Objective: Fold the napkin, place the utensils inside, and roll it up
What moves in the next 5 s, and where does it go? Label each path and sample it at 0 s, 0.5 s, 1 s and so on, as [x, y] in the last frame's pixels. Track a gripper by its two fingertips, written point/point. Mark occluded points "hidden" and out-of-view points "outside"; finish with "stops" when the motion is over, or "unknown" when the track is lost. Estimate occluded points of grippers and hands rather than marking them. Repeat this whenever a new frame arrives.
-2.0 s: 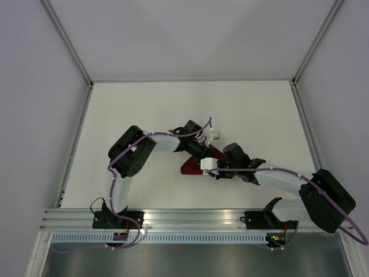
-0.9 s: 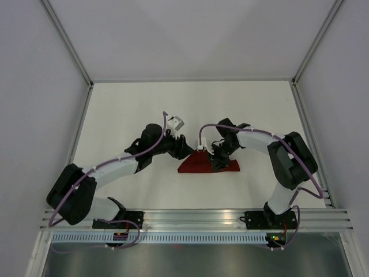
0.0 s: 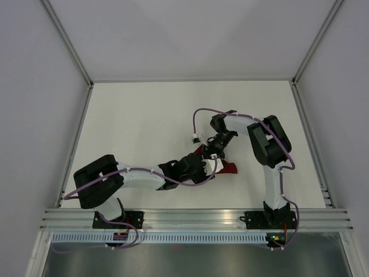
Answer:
dark red napkin: [208, 164] [210, 164] [212, 164] [217, 164] [216, 162] [212, 164] [211, 165] [212, 165] [212, 164] [213, 163] [212, 167]
robot's left gripper: [203, 160]/[208, 173] [206, 167]/[207, 171] [211, 169]/[212, 170] [218, 167]/[218, 168] [217, 166]/[217, 167] [213, 169]/[214, 169] [212, 170]/[212, 170] [205, 157]/[211, 162] [179, 130]/[190, 136] [190, 155]/[200, 167] [206, 160]/[211, 176]
robot's right gripper: [211, 172]/[211, 170] [211, 172]/[211, 171] [214, 172]/[215, 168] [227, 156]/[228, 150] [235, 159]/[238, 149] [220, 172]/[221, 158] [217, 171]/[218, 167] [218, 171]/[218, 167] [218, 169]/[217, 166] [217, 167]/[217, 165] [217, 171]/[217, 169]

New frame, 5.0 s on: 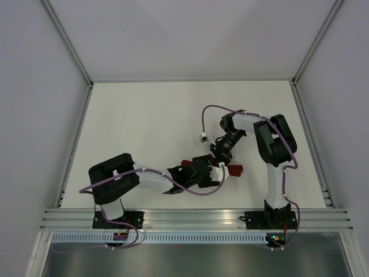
dark red napkin: [212, 167] [213, 168] [216, 167] [220, 166] [221, 164] [221, 164] [220, 165] [218, 167] [216, 165] [211, 158] [204, 146]
robot's left gripper: [207, 159]/[211, 175] [212, 167]/[213, 172] [216, 166]/[217, 172] [218, 166]/[219, 171] [220, 165]/[220, 169] [219, 165]/[220, 167] [218, 166]/[219, 168] [217, 167]/[219, 170] [206, 157]/[210, 161] [187, 138]/[194, 141] [176, 143]/[185, 146]
robot's right gripper: [217, 171]/[217, 170] [217, 172]/[217, 171] [221, 172]/[221, 169] [225, 162]/[226, 156] [242, 149]/[245, 141] [228, 169]/[230, 155] [224, 173]/[224, 161] [224, 169]/[224, 164] [222, 168]/[223, 164] [216, 162]/[217, 158] [207, 149]/[209, 147]

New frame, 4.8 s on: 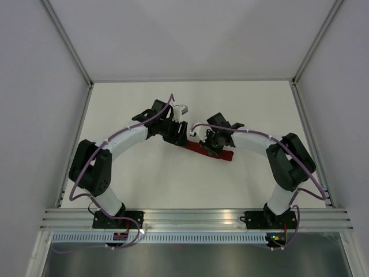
dark red napkin: [206, 149] [199, 139] [196, 136] [193, 135] stops
robot's left gripper: [180, 142]/[188, 145] [171, 145]/[180, 146] [177, 140]/[184, 138] [183, 131]/[189, 129] [185, 128]/[190, 127] [186, 127]/[192, 125] [185, 126]/[193, 125] [184, 126]/[193, 125] [184, 125]/[193, 124] [185, 122]/[194, 121] [184, 122]/[193, 121]
robot's right gripper: [210, 153]/[211, 150] [201, 143]/[203, 141] [195, 140]/[198, 138] [192, 139]/[195, 138] [191, 139]/[194, 138] [190, 138]/[193, 137] [189, 138]/[193, 137] [188, 140]/[195, 139] [188, 135]/[195, 134] [189, 134]/[196, 132] [192, 133]/[199, 132]

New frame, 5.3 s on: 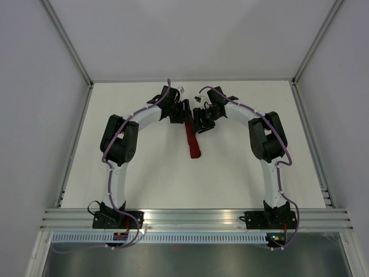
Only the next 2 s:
robot's left gripper: [184, 122]/[193, 121] [184, 122]/[193, 121] [183, 122]/[193, 121] [183, 121]/[192, 119] [171, 109]/[181, 108]
robot's right gripper: [193, 133]/[199, 132] [193, 133]/[199, 132] [196, 132]/[201, 131] [197, 130]/[203, 129] [202, 127]/[209, 126]

